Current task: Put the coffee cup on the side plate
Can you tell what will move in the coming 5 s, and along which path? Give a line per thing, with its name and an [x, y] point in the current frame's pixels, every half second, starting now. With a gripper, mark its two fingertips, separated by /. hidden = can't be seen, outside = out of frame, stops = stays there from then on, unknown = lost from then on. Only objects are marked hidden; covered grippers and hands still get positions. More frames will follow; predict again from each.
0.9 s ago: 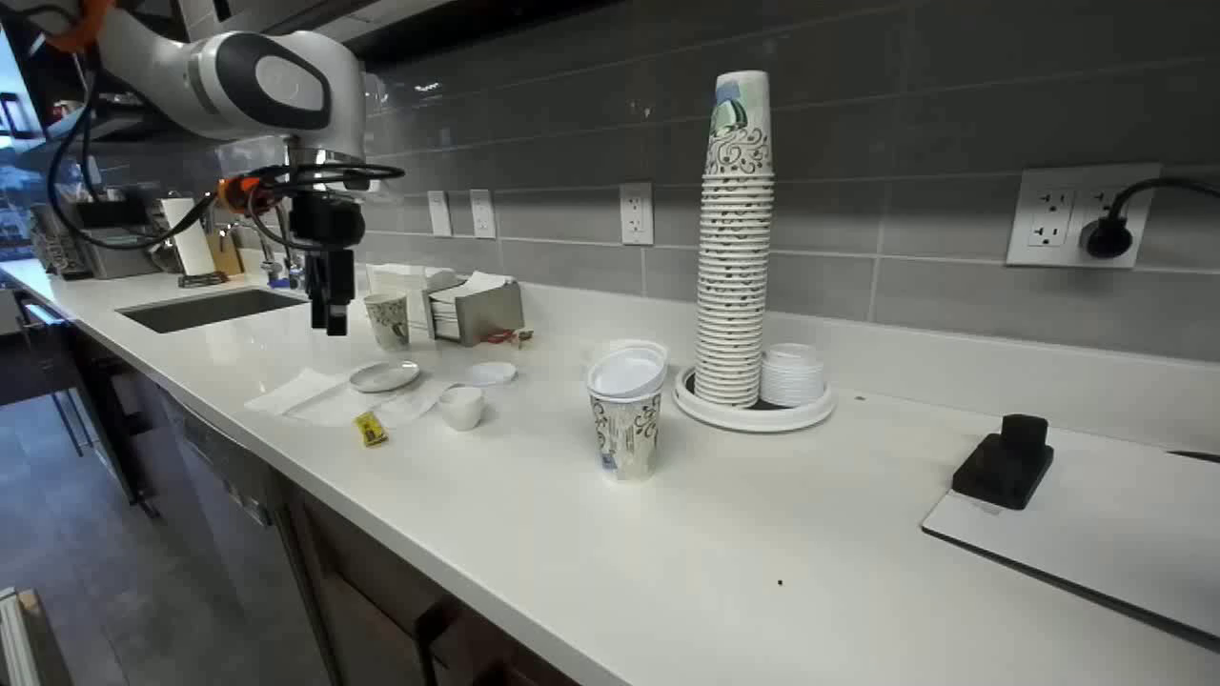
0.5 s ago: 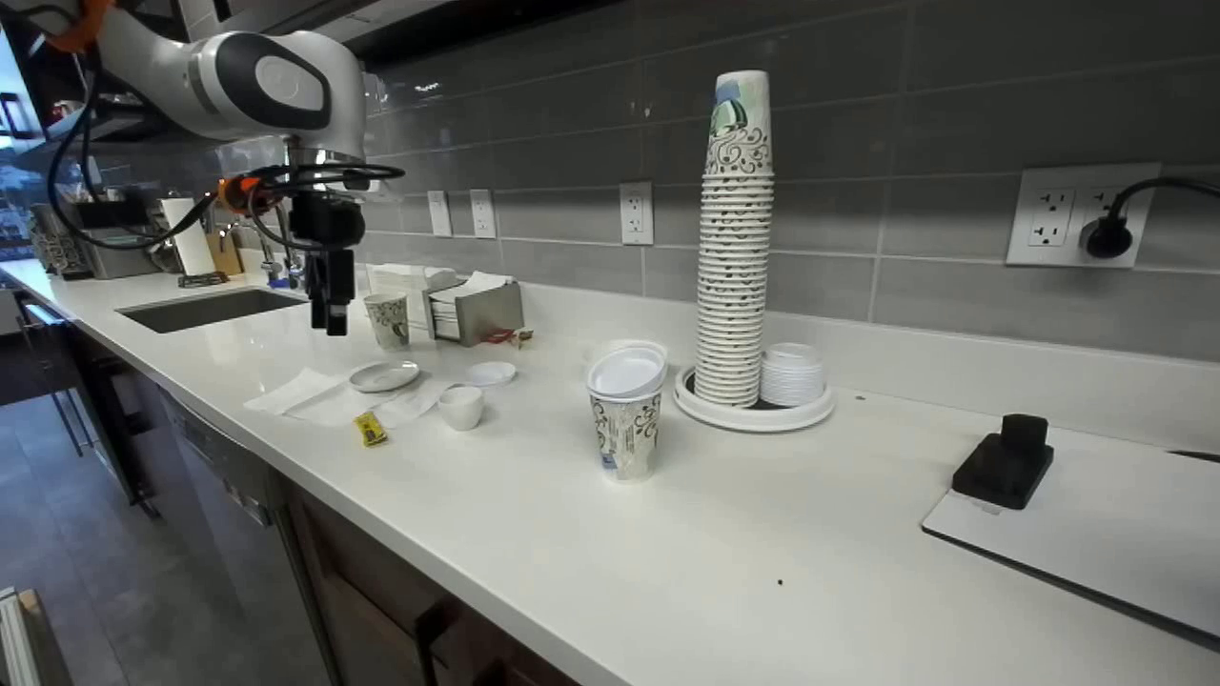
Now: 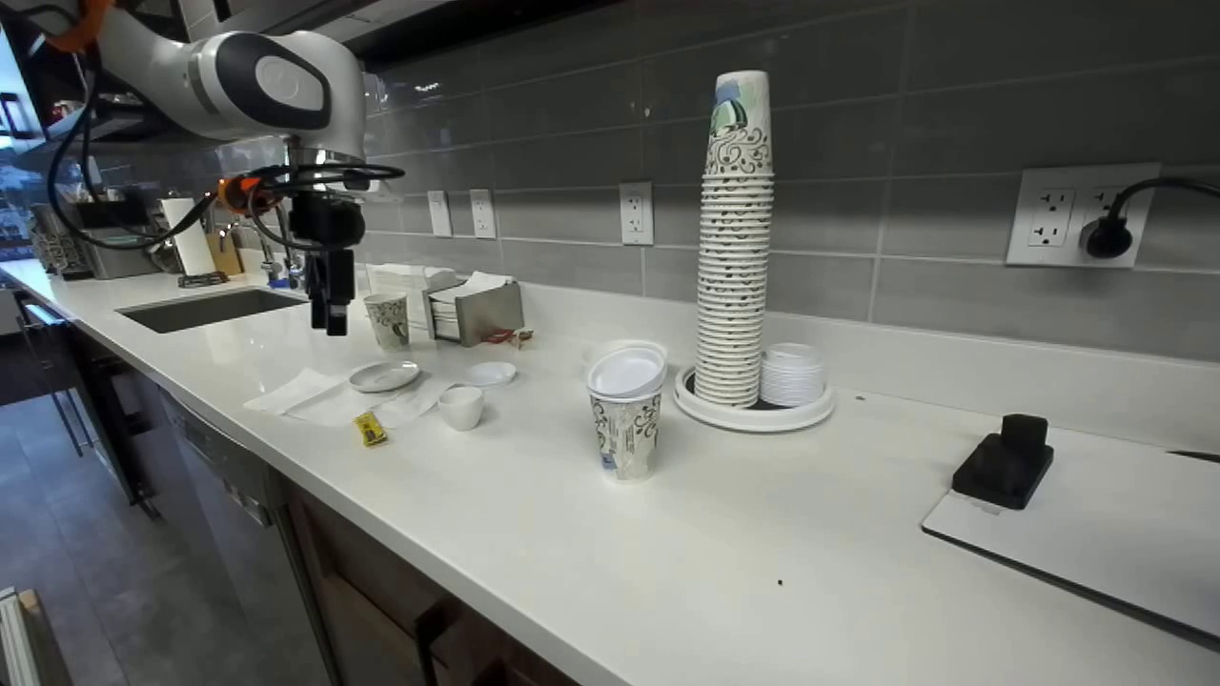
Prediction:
small white coffee cup: [461, 408] [461, 408] [461, 408] [461, 408] [461, 408] [461, 408] [461, 408] [456, 406] [404, 353] [394, 339] [391, 332]
gripper: [339, 335]/[325, 329] [339, 335]/[325, 329] [394, 342]/[377, 336] [456, 372]/[438, 357] [450, 385]/[433, 369] [456, 400]/[441, 387] [456, 403]/[446, 397] [450, 403]/[448, 402] [396, 354]/[393, 354] [380, 327]/[376, 328] [380, 330]/[375, 330]

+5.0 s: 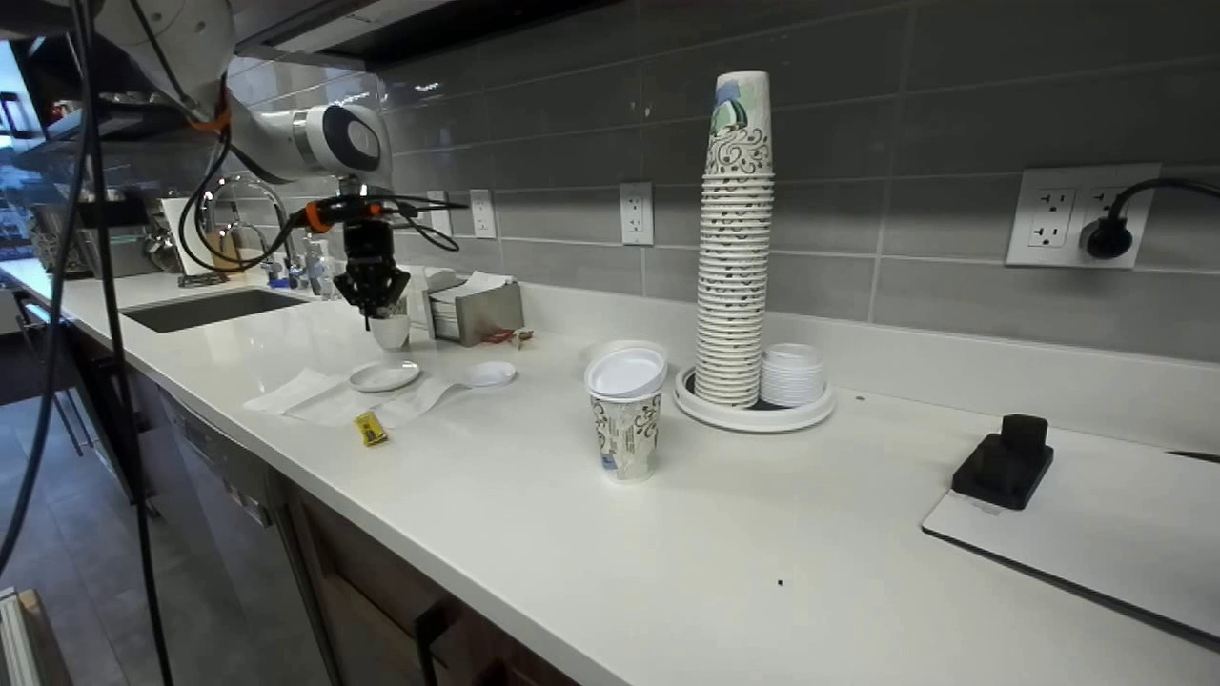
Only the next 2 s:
small white coffee cup: [391, 332] [386, 349] [383, 362] stops
gripper: [380, 330]/[375, 330] [375, 351]/[371, 351] [373, 361]/[369, 361] stops

